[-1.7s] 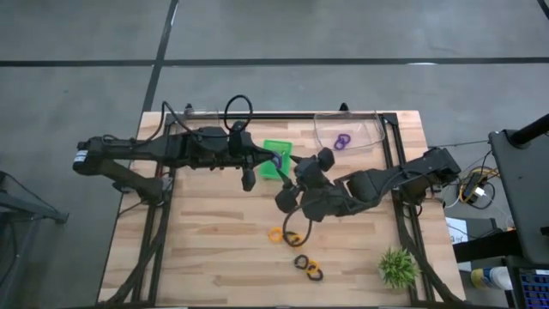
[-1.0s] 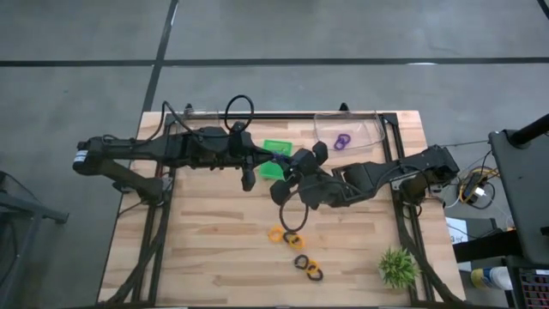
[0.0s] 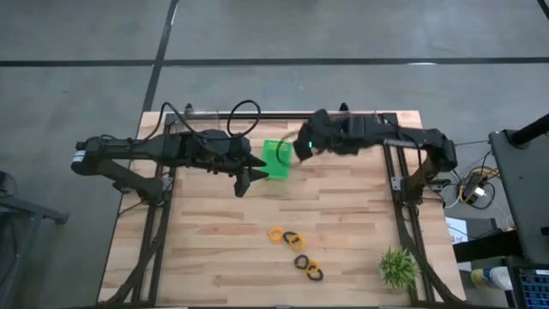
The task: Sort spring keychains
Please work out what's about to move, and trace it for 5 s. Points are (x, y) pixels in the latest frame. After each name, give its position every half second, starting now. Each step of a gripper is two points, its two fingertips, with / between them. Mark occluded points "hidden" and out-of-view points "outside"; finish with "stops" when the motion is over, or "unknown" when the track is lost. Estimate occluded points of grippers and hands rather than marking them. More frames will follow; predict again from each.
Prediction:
robot's left gripper: (266, 164)/(268, 173) (266, 164)/(268, 173) (266, 164)/(268, 172) (265, 164)/(268, 172) (265, 164)/(268, 172) (264, 166)/(267, 174) (259, 170)/(261, 178) (258, 171)/(261, 179) (259, 187)/(258, 197) (265, 202)/(263, 212) (272, 227)/(269, 237)
robot's right gripper: (314, 132)/(315, 132) (336, 114)/(337, 113) (344, 124)/(345, 124) (346, 131)/(347, 131) (341, 132)/(348, 130) (327, 135)/(335, 133) (327, 141)/(327, 141) (319, 150)/(319, 150) (309, 163)/(309, 163) (310, 168)/(310, 168) (311, 171)/(311, 171)

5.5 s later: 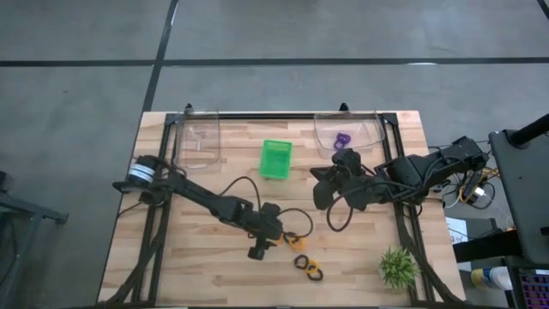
orange spring keychain: (277, 237) hidden hidden hidden (235, 187) (226, 166) hidden hidden (202, 154) stops
robot's left gripper: (280, 237)/(277, 247) (276, 234)/(274, 243) (270, 236)/(270, 236) (265, 222)/(265, 222) (247, 200)/(247, 200) (231, 169)/(231, 169) (211, 134)/(211, 134) (202, 135)/(202, 135) (201, 146)/(202, 146) (204, 129)/(210, 132) (224, 128)/(229, 132)

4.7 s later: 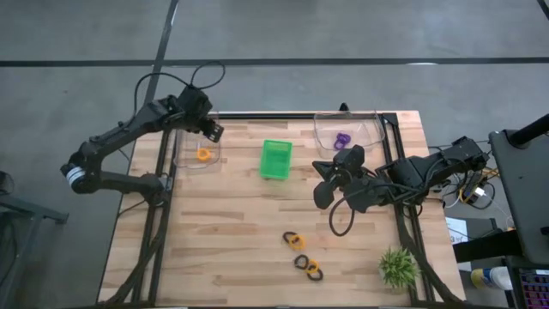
orange spring keychain: (297, 242) (297, 242) (297, 242) (297, 242) hidden hidden hidden (289, 186) (290, 162) (285, 160) (284, 161)
robot's left gripper: (211, 123)/(217, 127) (230, 134)/(235, 139) (239, 142)/(243, 148) (238, 132)/(241, 137) (238, 132)/(241, 138) (238, 132)/(241, 137) (239, 132)/(242, 137) (252, 139)/(254, 145) (272, 160)/(275, 166) (278, 166)/(281, 172) (270, 159)/(273, 165)
robot's right gripper: (313, 164)/(313, 164) (308, 174)/(308, 174) (297, 207)/(302, 202) (299, 232)/(305, 226) (300, 242)/(305, 236) (299, 242)/(301, 239) (292, 231)/(292, 231) (292, 182)/(293, 182) (293, 160)/(294, 160) (286, 158)/(287, 158) (283, 158)/(284, 158)

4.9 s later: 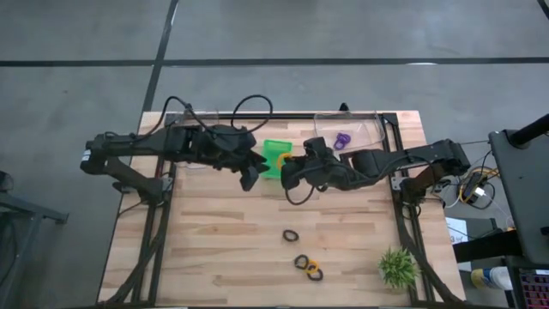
orange spring keychain: (285, 161) (280, 161) (277, 162) (251, 146) (221, 129) (201, 137) (196, 142) stops
robot's left gripper: (266, 160)/(269, 167) (274, 155)/(277, 162) (274, 157)/(275, 158) (251, 147)/(251, 147) (220, 123)/(220, 123) (197, 130)/(198, 130) (195, 137)/(198, 139) (205, 129)/(212, 132) (228, 128)/(232, 130) (234, 136)/(236, 138) (238, 142)/(239, 144)
robot's right gripper: (286, 159)/(286, 158) (279, 160)/(279, 159) (278, 161)/(279, 161) (274, 163)/(285, 156) (274, 164)/(285, 156) (274, 164)/(285, 157) (274, 164)/(285, 157) (273, 176)/(282, 168) (280, 218)/(285, 210) (297, 240)/(306, 234) (312, 271)/(321, 264)

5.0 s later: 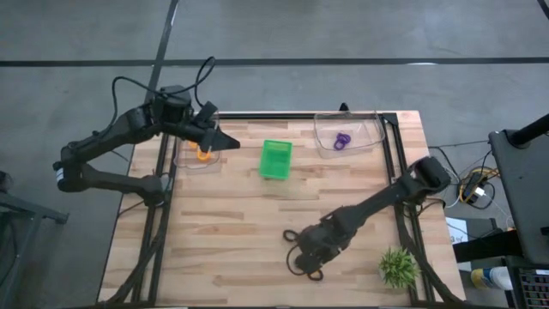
orange spring keychain: hidden hidden hidden hidden hidden hidden (269, 181) (260, 170) (245, 151) (227, 134) (200, 131)
robot's left gripper: (238, 142)/(239, 144) (239, 141)/(239, 144) (239, 141)/(240, 143) (242, 142)/(243, 144) (254, 158)/(255, 161) (262, 173)/(265, 178) (267, 177)/(270, 182) (267, 179)/(268, 181) (260, 161)/(260, 162) (220, 131)/(221, 131) (191, 131)/(192, 132)
robot's right gripper: (312, 271)/(321, 264) (313, 272)/(323, 266) (313, 270)/(313, 270) (306, 251)/(306, 251) (290, 213)/(290, 212) (283, 188)/(283, 188) (276, 183)/(276, 183) (272, 181)/(272, 180) (268, 183)/(274, 179) (267, 198)/(274, 188) (270, 206)/(275, 195)

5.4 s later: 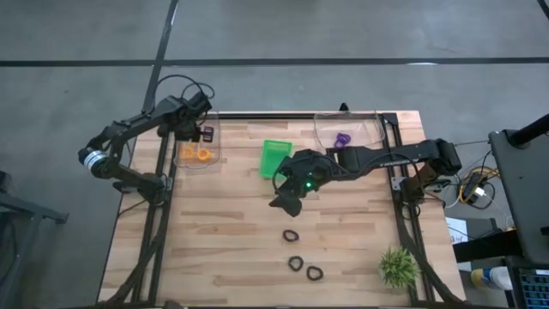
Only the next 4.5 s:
black spring keychain: (315, 274) (315, 274) (315, 274) hidden hidden hidden hidden hidden hidden (281, 202)
robot's left gripper: (190, 139)/(195, 140) (225, 130)/(229, 129) (259, 129)/(260, 129) (258, 181)/(256, 182) (254, 198)/(252, 199) (253, 199)/(251, 200) (252, 200)/(250, 201) (252, 200)/(250, 201) (254, 198)/(251, 201) (267, 180)/(265, 184)
robot's right gripper: (270, 205)/(275, 195) (279, 205)/(283, 193) (283, 211)/(289, 201) (298, 245)/(306, 235) (318, 261)/(329, 253) (311, 277)/(320, 269) (311, 279)/(319, 272) (314, 275)/(314, 275) (301, 266)/(301, 266) (282, 220)/(282, 220)

